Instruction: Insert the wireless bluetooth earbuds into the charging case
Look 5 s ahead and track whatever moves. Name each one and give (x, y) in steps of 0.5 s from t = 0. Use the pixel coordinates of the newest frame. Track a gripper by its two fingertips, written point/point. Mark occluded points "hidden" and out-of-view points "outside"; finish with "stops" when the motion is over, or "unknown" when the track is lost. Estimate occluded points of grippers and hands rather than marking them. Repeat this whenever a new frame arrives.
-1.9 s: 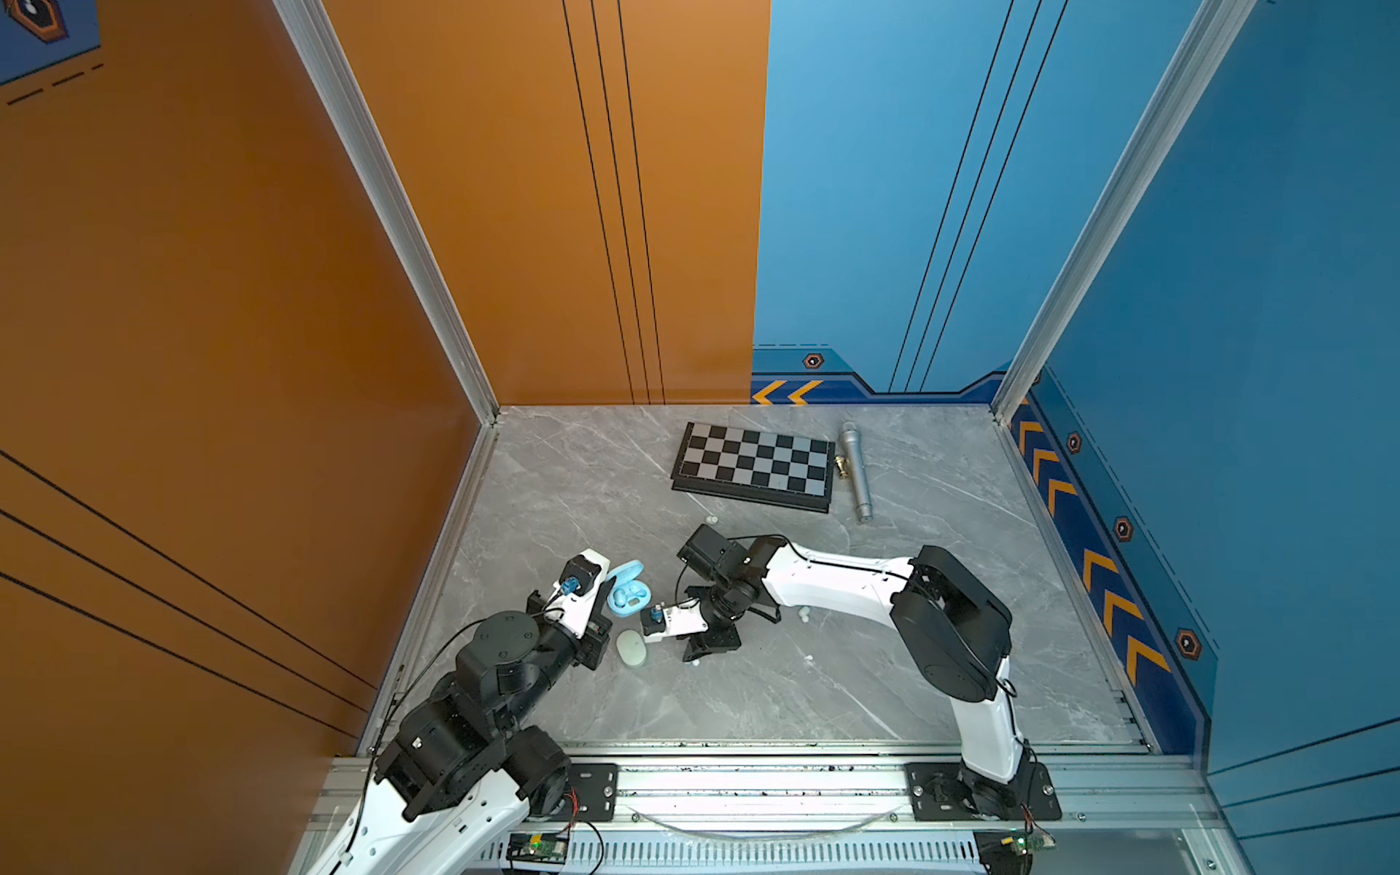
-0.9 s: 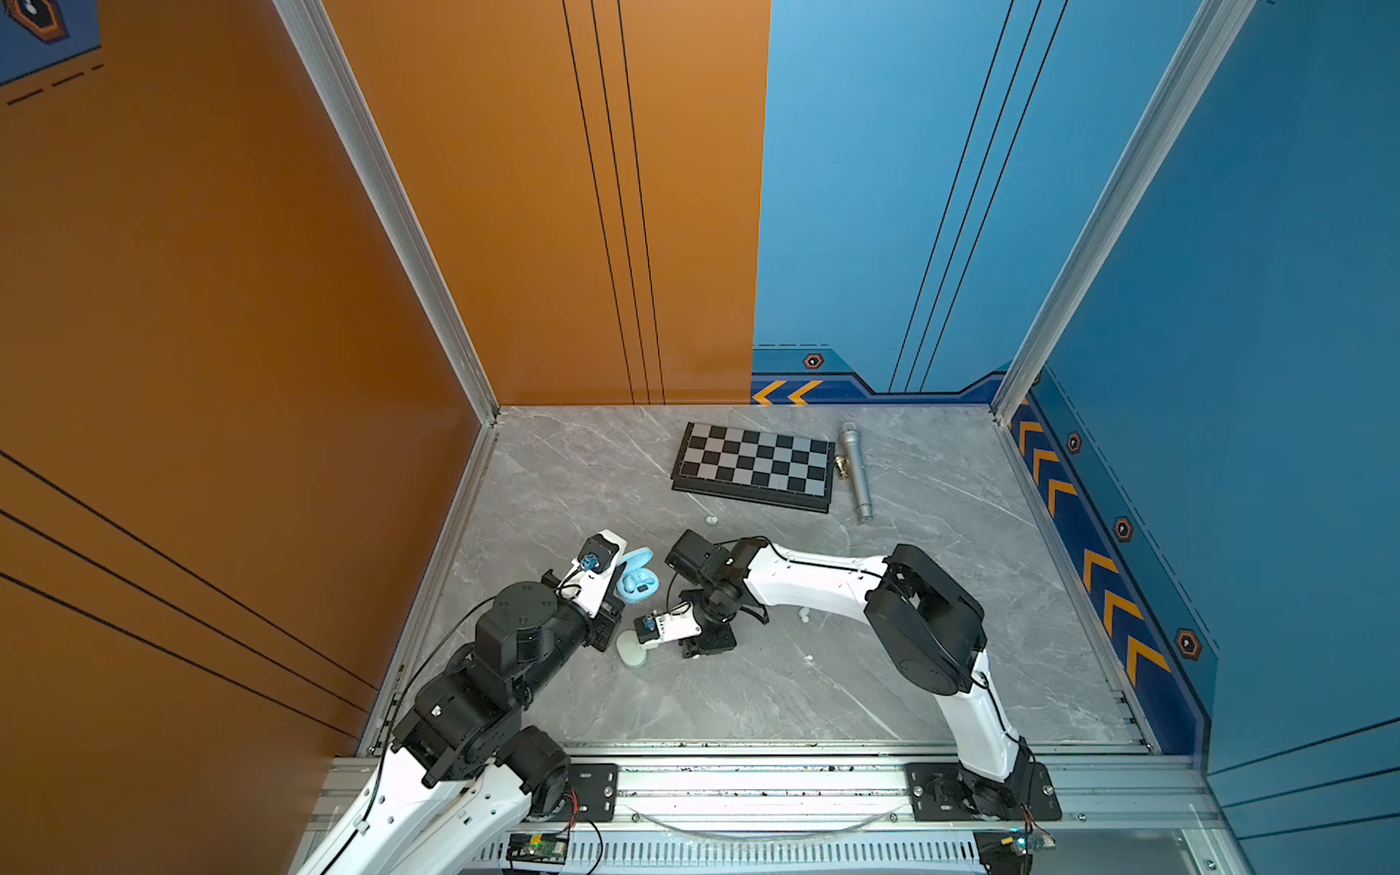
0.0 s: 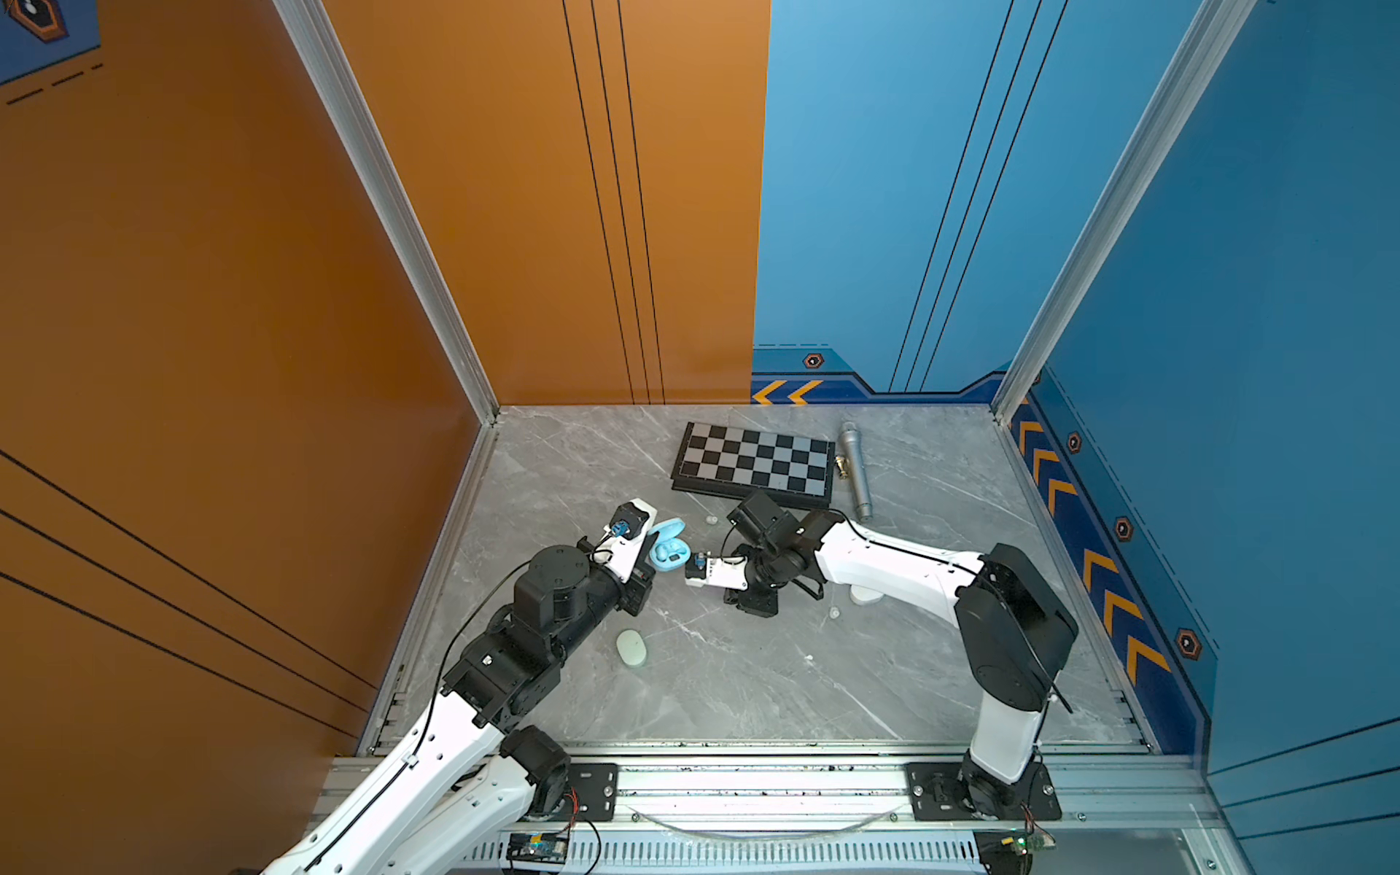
blue charging case: (667, 547) (688, 548) (715, 561) (735, 568) (742, 571) (739, 571) (737, 571) (734, 571) stops
robot's left gripper: (651, 531)/(655, 534) (666, 526)/(670, 529) (713, 556)/(716, 559) (728, 554)/(731, 557) (731, 553)/(734, 556) (731, 553)/(735, 556) (721, 555)/(725, 558) stops
robot's right gripper: (728, 601)/(728, 599) (806, 488)/(817, 486) (824, 540)/(840, 537) (829, 563)/(845, 560) (828, 576)/(844, 574) (825, 579)/(842, 578) (819, 587)/(832, 586) (810, 584)/(825, 583) (803, 582)/(820, 580) (797, 576)/(814, 572) (797, 576)/(806, 573)

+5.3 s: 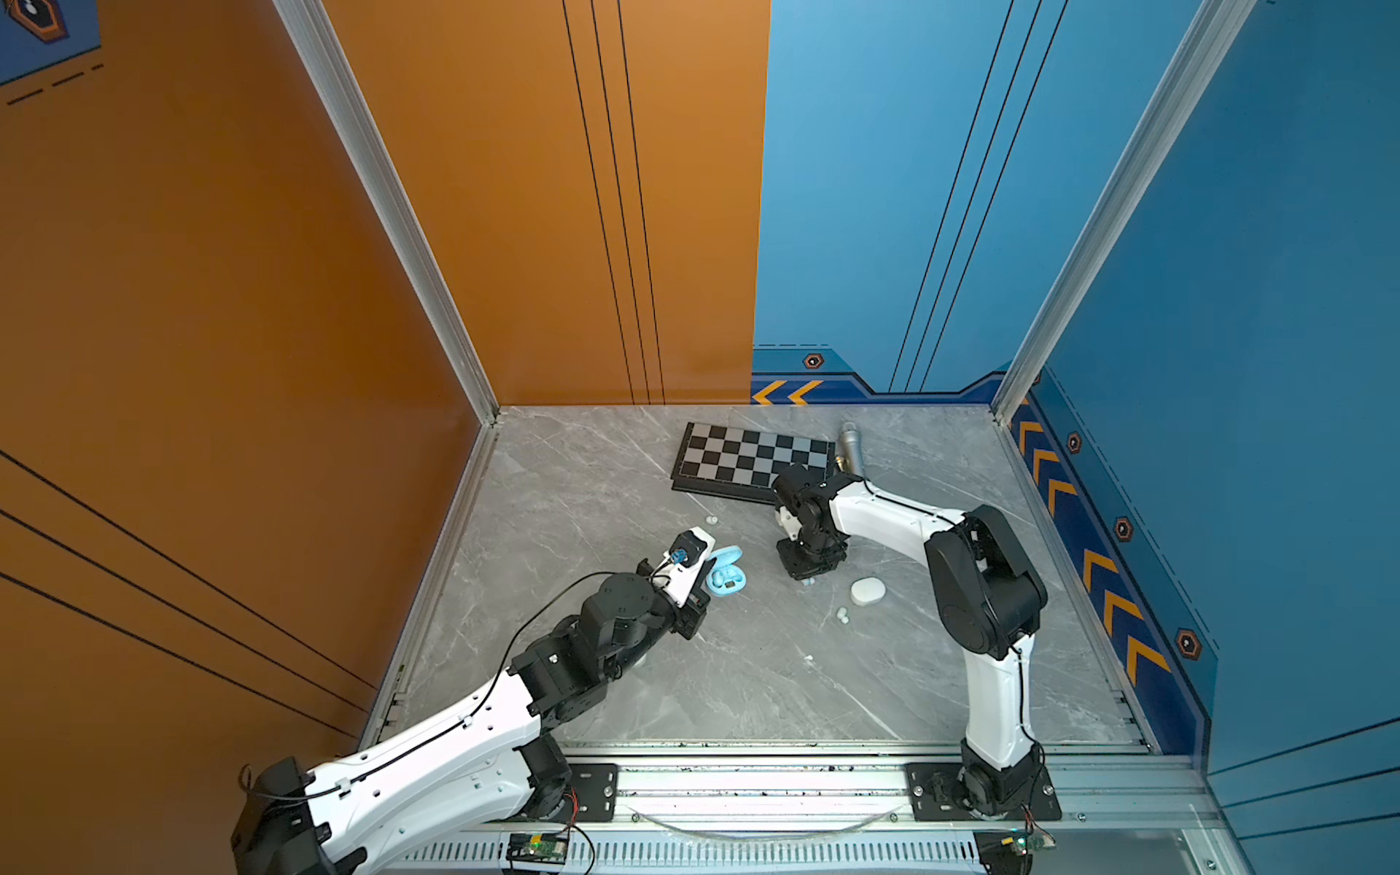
blue charging case: (724, 571) (724, 571) (724, 571) (743, 557) (761, 542) (770, 541) (777, 538) (777, 540) (778, 537) (780, 537) (784, 553)
robot's left gripper: (709, 557)/(713, 560) (709, 556)/(713, 560) (709, 557)/(713, 560) (733, 548)/(736, 551) (746, 526)/(749, 529) (755, 529)/(758, 532) (762, 521)/(765, 525) (761, 523)/(764, 526) (764, 521)/(767, 524) (763, 519)/(766, 522) (776, 540)/(778, 542)
robot's right gripper: (797, 576)/(804, 574) (796, 581)/(809, 575) (803, 580)/(808, 577) (805, 532)/(809, 531) (798, 537)/(801, 538) (782, 534)/(785, 534) (780, 538)/(784, 538) (778, 539)/(786, 537) (785, 527)/(797, 525) (810, 503)/(829, 502) (862, 528)/(883, 541)

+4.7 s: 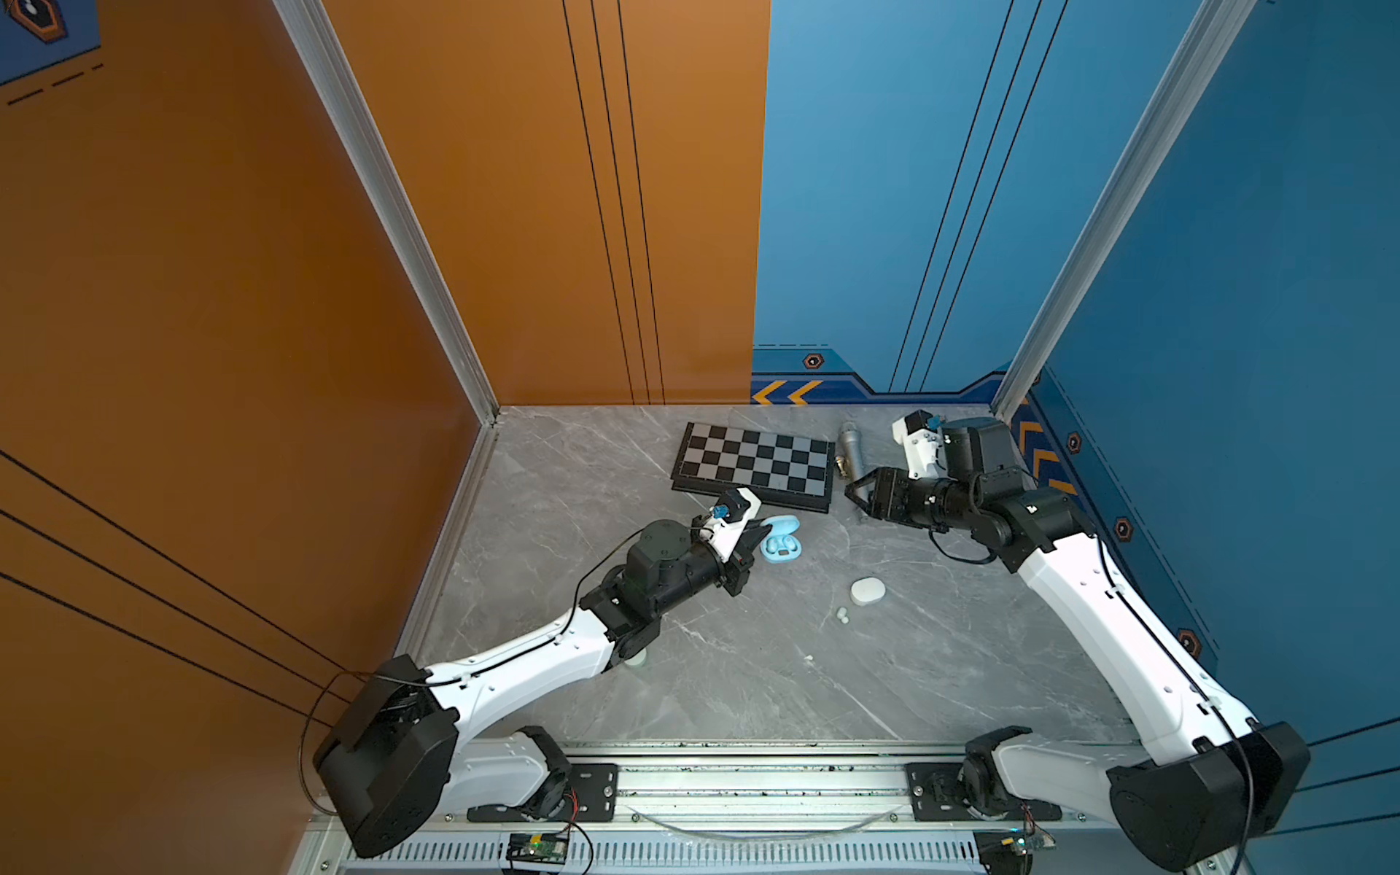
blue charging case: (781, 538) (785, 562) (783, 569) (782, 575) (782, 577) (783, 577) (782, 577) (782, 580) (787, 591) stops
robot's left gripper: (768, 524)/(770, 528) (775, 551)/(778, 553) (772, 556)/(775, 558) (766, 561)/(770, 563) (765, 566)/(772, 570) (747, 553)/(768, 563) (616, 515)/(679, 525) (610, 565)/(670, 572) (603, 566)/(663, 569) stops
robot's right gripper: (847, 491)/(868, 497) (862, 527)/(882, 542) (850, 531)/(869, 546) (849, 531)/(869, 547) (841, 526)/(862, 542) (827, 524)/(853, 540) (796, 522)/(826, 527) (774, 550)/(802, 544) (790, 570)/(818, 562) (788, 586)/(816, 576) (788, 593)/(815, 583)

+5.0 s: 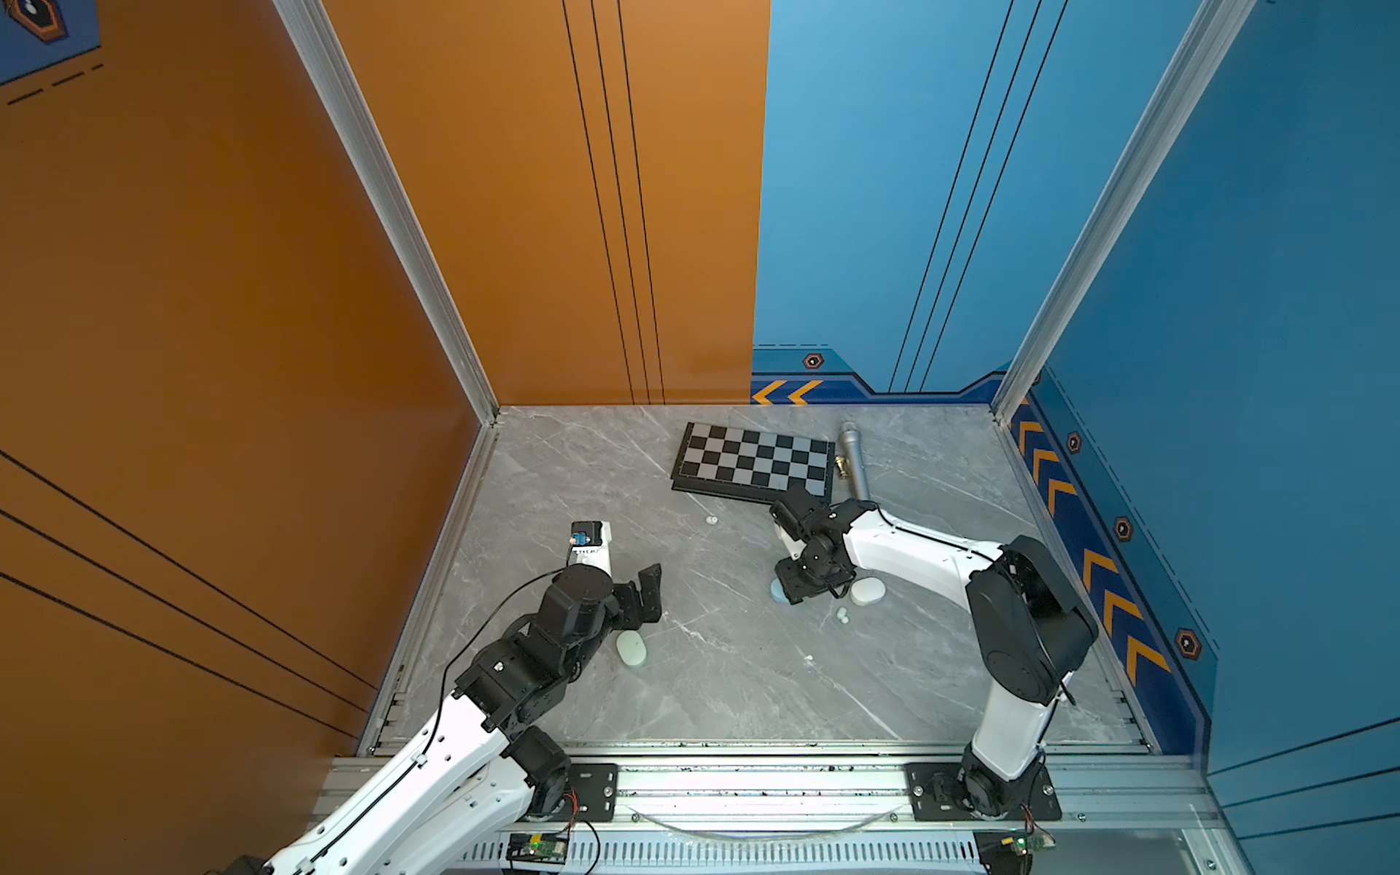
mint green charging case: (630, 647) (630, 647) (630, 647) hidden hidden hidden hidden (639, 626) (637, 622) (714, 581) (753, 599)
robot's left gripper: (600, 569)/(658, 568) (557, 566)/(617, 559) (501, 585)/(567, 572) (475, 582)/(546, 569) (473, 579)/(546, 567) (474, 581)/(547, 568) (500, 577)/(574, 580) (512, 569)/(585, 580) (515, 566)/(588, 579) (612, 552)/(662, 599) (722, 600)/(739, 652)
robot's right gripper: (788, 593)/(815, 583) (709, 583)/(735, 563) (658, 663)/(675, 618) (628, 675)/(644, 622) (623, 656)/(639, 611) (667, 632)/(683, 598) (667, 643)/(674, 611) (649, 641)/(653, 610) (646, 633)/(650, 613) (718, 589)/(721, 570) (768, 616)/(767, 595)

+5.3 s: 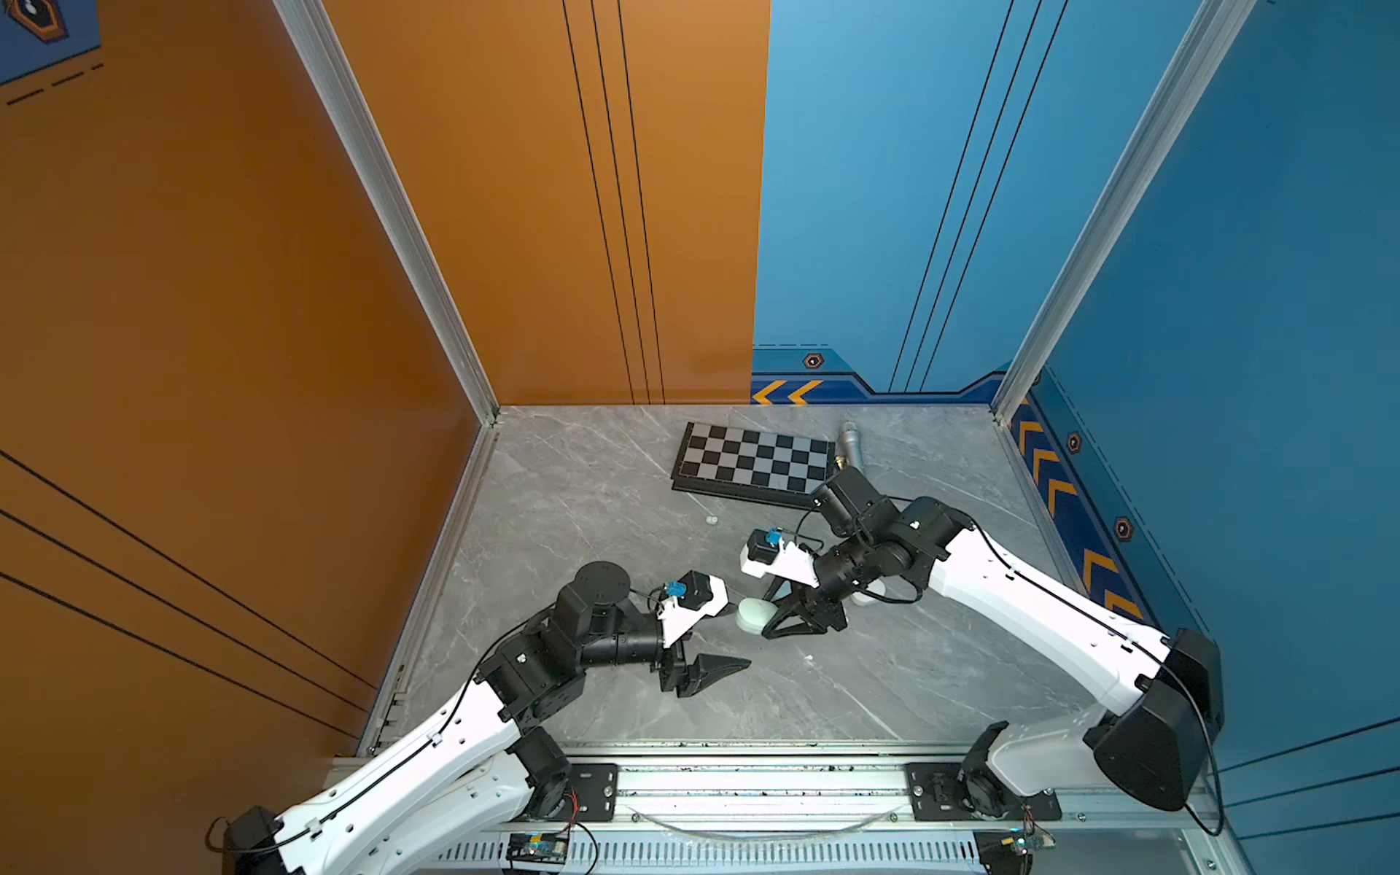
robot's left gripper: (736, 611)/(748, 664) (738, 609)/(749, 656) (741, 614)/(750, 653) (742, 616)/(750, 651) (744, 616)/(751, 650) (744, 621)/(751, 649) (743, 618)/(750, 645) (740, 612)/(748, 639) stops
robot's right gripper: (765, 632)/(763, 610) (763, 637)/(760, 614) (760, 641)/(756, 617) (758, 644)/(755, 620) (758, 645)/(754, 621) (758, 645)/(754, 620) (755, 642)/(753, 608) (751, 625)/(752, 593) (749, 603)/(754, 572) (754, 588)/(756, 578) (757, 580)/(757, 576)

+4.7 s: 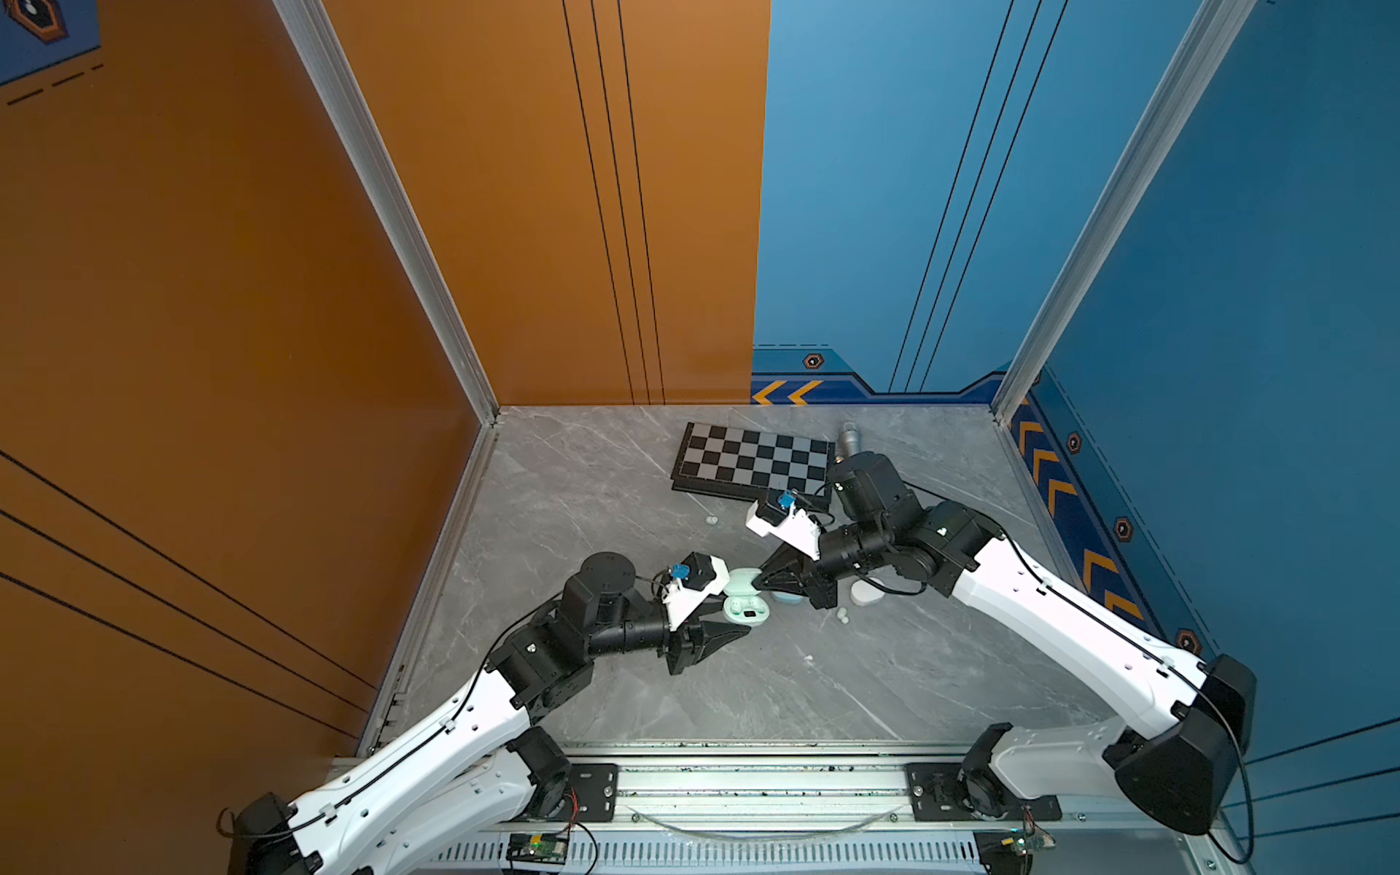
mint green charging case: (746, 597) (748, 591) (744, 588) (742, 587) (719, 569) (678, 577) (656, 581) stops
robot's left gripper: (738, 602)/(747, 628) (723, 582)/(742, 631) (721, 552)/(738, 585) (730, 564)/(736, 574) (715, 555)/(718, 559) (660, 561)/(664, 563) (634, 574)/(638, 575) stops
robot's right gripper: (755, 583)/(755, 580) (760, 577)/(761, 574) (755, 576)/(756, 572) (755, 576)/(756, 572) (751, 566)/(759, 539) (738, 509)/(752, 494) (701, 519)/(717, 501) (696, 528)/(712, 509) (702, 529)/(713, 514) (707, 526)/(710, 521) (735, 585)/(739, 580)

